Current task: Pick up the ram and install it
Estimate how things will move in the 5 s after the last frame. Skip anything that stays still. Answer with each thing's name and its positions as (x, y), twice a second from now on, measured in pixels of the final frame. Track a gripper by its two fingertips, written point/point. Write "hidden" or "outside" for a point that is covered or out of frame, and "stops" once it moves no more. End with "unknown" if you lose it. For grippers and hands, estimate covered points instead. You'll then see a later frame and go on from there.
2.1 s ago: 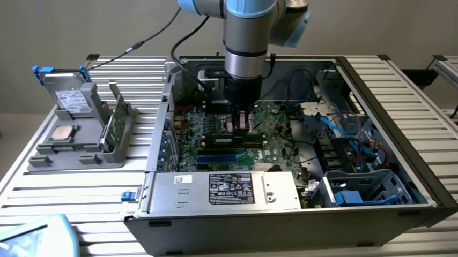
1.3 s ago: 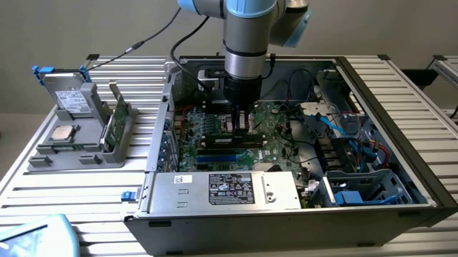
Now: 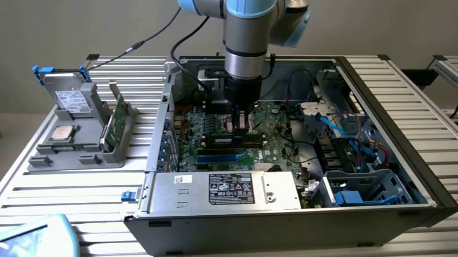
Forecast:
gripper: (236, 140)/(236, 141) (236, 140)/(236, 141) (236, 138)/(237, 144) (236, 134)/(237, 145) (236, 128)/(238, 142) (236, 125)/(238, 138) (237, 128)/(238, 137) (237, 130)/(237, 134) stops

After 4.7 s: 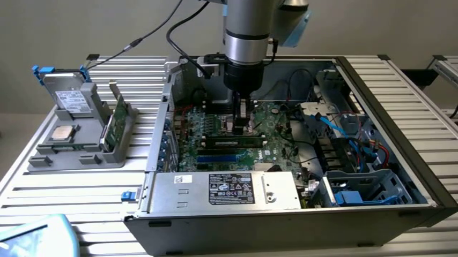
gripper: (237, 132)/(237, 132) (243, 132)/(243, 132) (250, 132)/(250, 132) (250, 133)/(250, 133) (250, 135)/(250, 136) (249, 137)/(249, 138) (249, 137)/(250, 137) (246, 134)/(246, 134) (239, 134)/(239, 134) (232, 135)/(232, 135) (230, 136)/(230, 136)

